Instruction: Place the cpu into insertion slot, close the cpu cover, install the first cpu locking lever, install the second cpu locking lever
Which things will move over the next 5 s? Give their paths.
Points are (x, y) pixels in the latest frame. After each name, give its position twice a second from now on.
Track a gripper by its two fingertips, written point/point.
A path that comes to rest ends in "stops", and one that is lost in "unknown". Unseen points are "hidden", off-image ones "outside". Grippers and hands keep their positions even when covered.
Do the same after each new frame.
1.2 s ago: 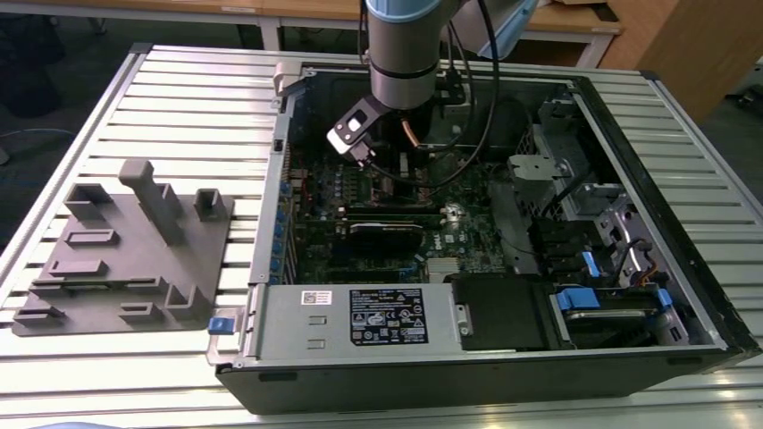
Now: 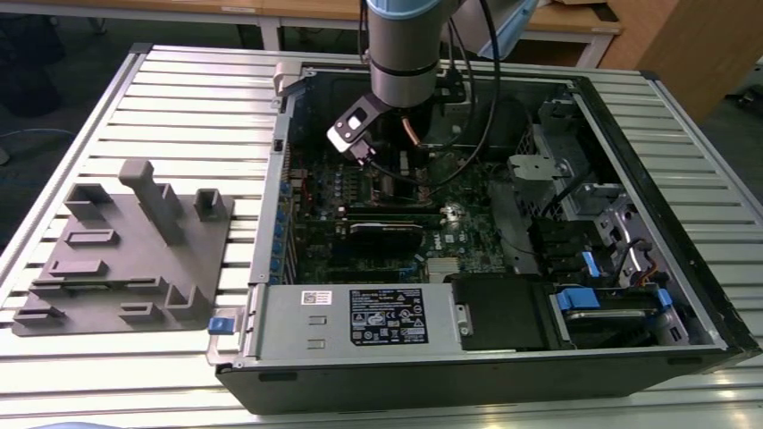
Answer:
gripper: (401, 200)/(399, 175) (401, 197)/(399, 171) (402, 194)/(400, 168) (402, 194)/(400, 168) (402, 192)/(400, 172) (401, 187)/(401, 178) stops

